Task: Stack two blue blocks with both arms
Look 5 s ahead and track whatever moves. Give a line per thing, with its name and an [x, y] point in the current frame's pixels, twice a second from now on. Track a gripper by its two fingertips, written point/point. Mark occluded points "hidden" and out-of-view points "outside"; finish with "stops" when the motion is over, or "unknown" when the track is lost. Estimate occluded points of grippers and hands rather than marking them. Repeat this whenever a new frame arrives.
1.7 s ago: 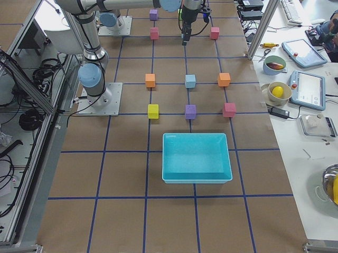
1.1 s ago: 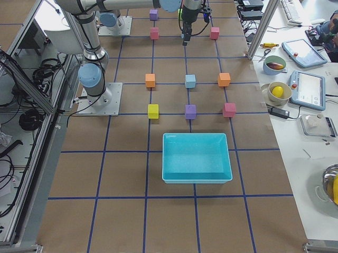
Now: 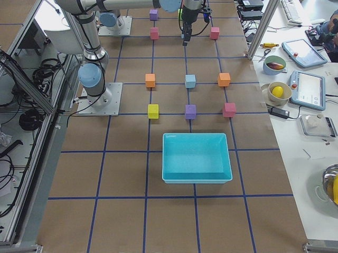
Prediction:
light blue block: [190, 81] [190, 81] [190, 81] [190, 81] [190, 81] [190, 81] [190, 81] [191, 81] [191, 81] [187, 71] [182, 57]
right gripper: [185, 46]/[185, 42] [185, 46]/[185, 42] [186, 48]/[186, 43] [190, 52]/[190, 47] [194, 56]/[194, 51] [198, 63]/[198, 58] [201, 75]/[201, 70] [197, 79]/[197, 74] [193, 82]/[193, 77] [187, 73]/[187, 69] [181, 59]/[181, 54]
left gripper: outside outside outside outside outside outside outside outside [189, 24]/[189, 20] [188, 27]/[188, 24] [186, 33]/[186, 29]

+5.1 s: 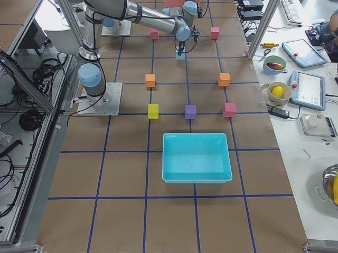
light blue block: [181, 54] [178, 54] [175, 54] stops
right gripper: [180, 55]/[180, 51] [178, 55]/[178, 50] [176, 54]/[176, 50] [176, 53]/[176, 48] [179, 50]/[179, 45] [182, 46]/[182, 42] [183, 48]/[183, 44] [183, 52]/[183, 47] stops
left gripper: [186, 34]/[186, 30] [186, 34]/[186, 30] [186, 34]/[186, 30] [185, 33]/[185, 30] [185, 32]/[185, 28] [184, 30]/[184, 27] [180, 36]/[180, 33] [174, 44]/[174, 41] [176, 46]/[176, 42] stops

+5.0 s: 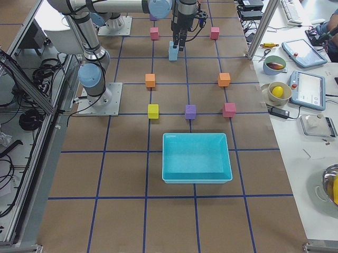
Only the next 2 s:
left gripper: [175, 49]/[175, 45] [174, 49]/[174, 45] [175, 48]/[175, 43] [177, 43]/[177, 38] [179, 37]/[179, 33]

